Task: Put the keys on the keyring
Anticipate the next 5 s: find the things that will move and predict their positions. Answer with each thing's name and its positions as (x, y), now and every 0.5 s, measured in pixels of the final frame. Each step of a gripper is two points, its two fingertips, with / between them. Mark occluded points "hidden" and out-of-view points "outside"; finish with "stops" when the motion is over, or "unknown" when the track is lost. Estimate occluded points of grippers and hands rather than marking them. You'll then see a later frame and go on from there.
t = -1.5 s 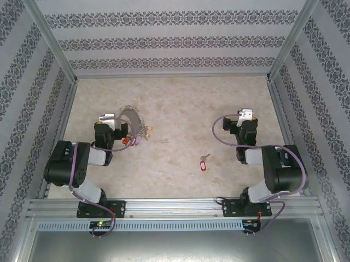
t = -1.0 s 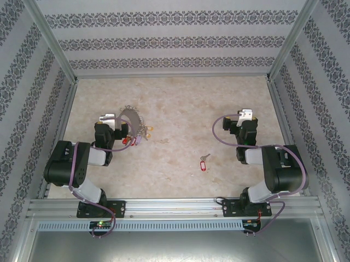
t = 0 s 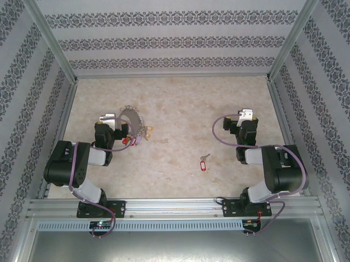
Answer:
metal keyring holder with tagged keys: (131, 124) (131, 124) (131, 124) (132, 125) (134, 131) (136, 136) (139, 140) (142, 144) (144, 148) (145, 150) (146, 153)
robot's left gripper: (105, 122)/(123, 122) (100, 113)/(120, 111) (126, 117)/(143, 115) (135, 126)/(148, 124) (138, 132)/(151, 130) (141, 143)/(154, 141) (154, 155)/(167, 154) (149, 149)/(155, 150) (147, 155)/(153, 156) (149, 160)/(155, 161) (156, 168)/(162, 169)
robot's right gripper: (229, 116)/(248, 117) (223, 105)/(244, 107) (206, 123)/(223, 123) (203, 122)/(220, 122) (205, 118)/(222, 118) (207, 118)/(224, 117) (208, 119)/(226, 118) (203, 131)/(220, 129) stops

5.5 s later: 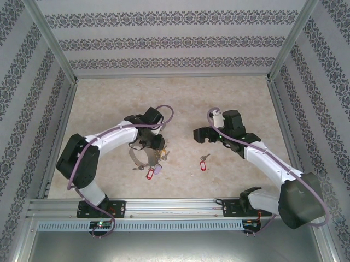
metal keyring holder with tagged keys: (147, 154) (147, 154) (151, 156) (152, 156) (152, 155) (152, 155) (151, 156) (151, 156) (155, 156) (165, 155) (169, 157)
robot's left gripper: (156, 146)/(161, 147) (155, 149)/(159, 150) (162, 156)/(165, 157) (164, 155)/(167, 156) (163, 152)/(166, 153) (163, 153)/(165, 154) (161, 154)/(163, 154) (162, 155)/(162, 155) (162, 148)/(162, 148) (165, 145)/(165, 145) (169, 145)/(169, 145)
robot's right gripper: (195, 133)/(210, 129) (192, 133)/(207, 130) (193, 131)/(208, 128) (194, 130)/(209, 127) (194, 130)/(209, 127) (194, 130)/(209, 127) (194, 130)/(209, 127) (195, 130)/(210, 127) (194, 130)/(208, 126) (181, 140)/(185, 134) (175, 145)/(176, 142)

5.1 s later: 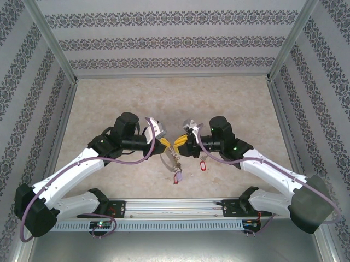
metal keyring holder with tagged keys: (170, 158) (170, 150) (170, 153) (170, 159) (170, 156) (170, 154) (171, 153) (171, 151) (171, 151) (172, 154) (173, 159)
robot's left gripper: (170, 146)/(170, 146) (170, 147)/(170, 147) (170, 148)/(170, 148) (171, 149)/(171, 149) (171, 149)/(171, 149) (167, 145)/(168, 150) (169, 145)/(169, 150) (171, 146)/(171, 147) (170, 147)/(170, 147) (169, 149)/(169, 149) (170, 154)/(170, 154)
robot's right gripper: (173, 148)/(175, 144) (171, 151)/(171, 149) (170, 152)/(170, 151) (170, 153)/(170, 152) (169, 153)/(170, 152) (172, 151)/(172, 150) (172, 150)/(172, 149) (172, 148)/(172, 148) (173, 149)/(174, 143) (177, 149)/(178, 144) (174, 154)/(175, 149)

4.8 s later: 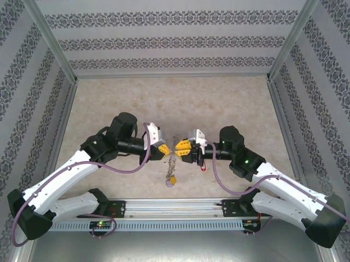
metal keyring holder with tagged keys: (173, 159) (173, 159) (174, 158) (176, 156) (174, 157) (175, 156) (174, 153) (168, 152) (161, 151) stops
robot's left gripper: (169, 153)/(169, 153) (170, 155)/(170, 155) (171, 153)/(171, 155) (173, 153)/(173, 154) (172, 152)/(172, 153) (174, 150)/(174, 151) (174, 148)/(174, 148) (166, 148)/(166, 148) (161, 146)/(161, 146) stops
robot's right gripper: (175, 153)/(176, 148) (172, 156)/(172, 152) (174, 154)/(174, 154) (173, 151)/(174, 151) (174, 152)/(174, 152) (174, 151)/(174, 150) (177, 155)/(178, 142) (201, 146)/(212, 142) (205, 163)/(215, 162) (200, 158)/(207, 158) (200, 159)/(206, 159)

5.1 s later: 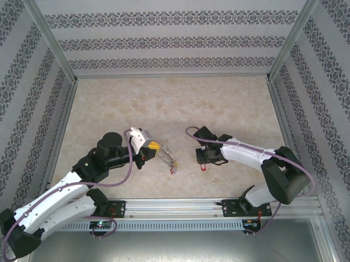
metal keyring holder with tagged keys: (162, 153) (161, 152) (160, 152) (159, 152) (160, 153) (163, 155) (166, 159) (170, 161) stops
key with red tag: (204, 162) (204, 162) (204, 162) (204, 163) (204, 162) (200, 161) (190, 161) (183, 161) (177, 162) (175, 160) (175, 159)
robot's left gripper: (159, 147)/(160, 147) (159, 147)/(159, 147) (158, 147)/(158, 147) (158, 147)/(158, 147) (158, 147)/(158, 147) (158, 150)/(158, 150) (163, 156)/(163, 156) (167, 157)/(167, 157) stops
robot's right gripper: (201, 159)/(206, 159) (200, 159)/(204, 159) (201, 159)/(203, 159) (201, 160)/(204, 160) (203, 159)/(203, 159) (197, 150)/(197, 150) (186, 153)/(186, 153) (183, 159)/(183, 158) (176, 160)/(176, 159) (175, 157)/(175, 157) (174, 156)/(174, 156)

